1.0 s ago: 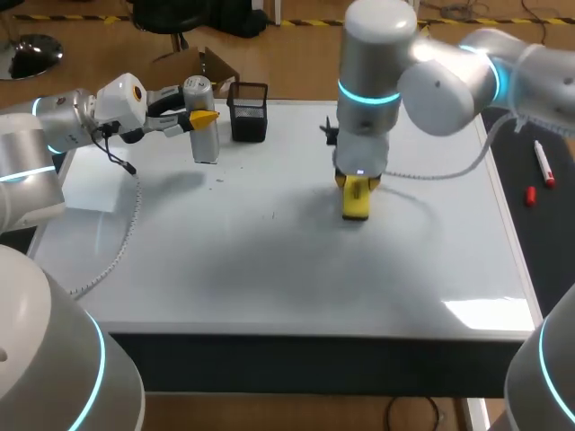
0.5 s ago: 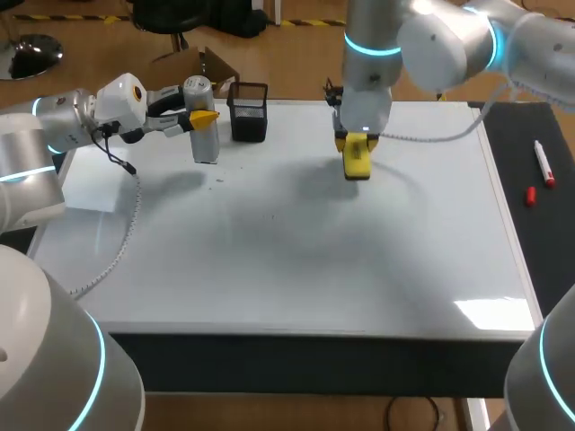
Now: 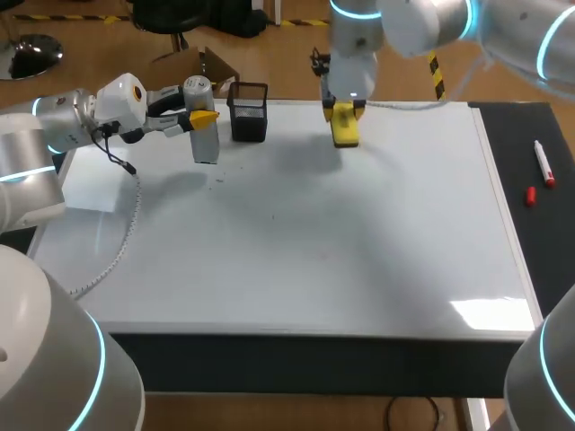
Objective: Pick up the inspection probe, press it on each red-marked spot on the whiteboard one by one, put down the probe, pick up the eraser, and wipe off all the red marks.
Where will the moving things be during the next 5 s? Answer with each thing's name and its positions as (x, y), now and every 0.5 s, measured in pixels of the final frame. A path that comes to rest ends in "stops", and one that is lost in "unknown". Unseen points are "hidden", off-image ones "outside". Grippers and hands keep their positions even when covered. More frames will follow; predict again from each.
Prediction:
yellow whiteboard eraser: (344, 124) (319, 118) (312, 126) stops
gray cylindrical inspection probe: (202, 120) (202, 120) (202, 120) (202, 120) (202, 120) (202, 120) (202, 120) (202, 120) (205, 114) (217, 81) (229, 45)
robot's left gripper: (210, 98) (210, 98) (210, 98) (210, 98) (210, 98) (210, 98) (210, 98) (210, 98) (211, 100) (225, 57) (238, 24)
robot's right gripper: (343, 116) (318, 111) (313, 119) (317, 119) (341, 99) (376, 75) (397, 60) (401, 59) stops

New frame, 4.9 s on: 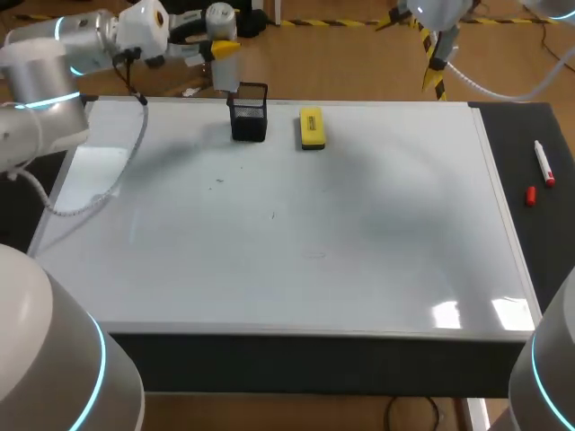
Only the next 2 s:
gray cylindrical inspection probe: (224, 48) (241, 43) (245, 54) (245, 71) (246, 86)
robot's left gripper: (233, 27) (255, 22) (255, 30) (254, 48) (255, 66)

